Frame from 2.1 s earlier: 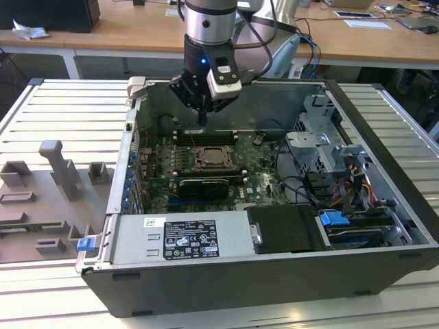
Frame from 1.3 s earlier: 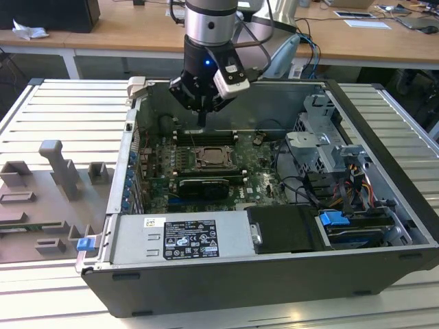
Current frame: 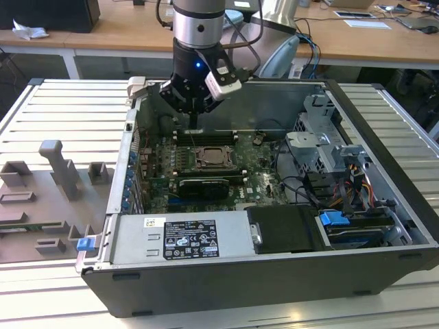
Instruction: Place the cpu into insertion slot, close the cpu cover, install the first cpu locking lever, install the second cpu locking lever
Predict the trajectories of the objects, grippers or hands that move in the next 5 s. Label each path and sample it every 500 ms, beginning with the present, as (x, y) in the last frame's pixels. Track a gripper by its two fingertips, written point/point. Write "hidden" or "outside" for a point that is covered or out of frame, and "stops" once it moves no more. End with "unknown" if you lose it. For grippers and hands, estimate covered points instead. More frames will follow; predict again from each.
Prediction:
gripper: (193, 128)/(193, 128) (193, 129)/(192, 129) (191, 130)/(190, 130) (187, 133)/(186, 133) (182, 133)/(182, 133) (182, 132)/(181, 132) (183, 131)/(182, 131) (185, 131)/(184, 131) (187, 132)/(187, 132) (191, 133)/(191, 133) (199, 134)/(198, 134)

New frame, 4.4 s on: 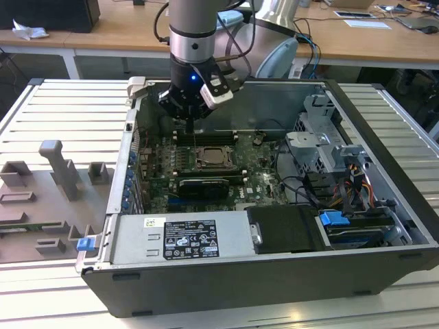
metal CPU locking lever: (195, 138) (200, 139) (204, 140) (209, 140) (210, 141) (211, 142) (212, 143) (212, 144) stops
gripper: (190, 132)/(189, 132) (197, 133)/(197, 133) (208, 134)/(208, 134) (213, 133)/(213, 133) (213, 135)/(213, 135) (215, 138)/(215, 138) (217, 139)/(217, 139) (218, 141)/(218, 141) (219, 142)/(219, 143) stops

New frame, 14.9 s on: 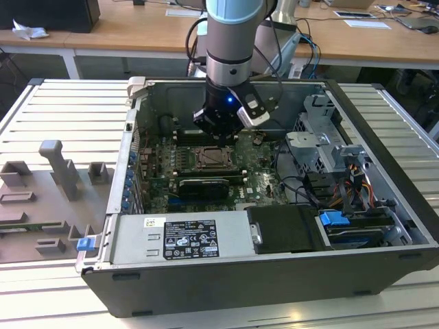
gripper: (221, 146)/(221, 146) (222, 143)/(221, 143) (222, 141)/(221, 142) (222, 144)/(222, 144) (222, 145)/(222, 145) (222, 143)/(222, 143) (223, 137)/(223, 137) (223, 139)/(223, 139) (223, 140)/(223, 140) (223, 137)/(223, 137) (223, 140)/(223, 141)

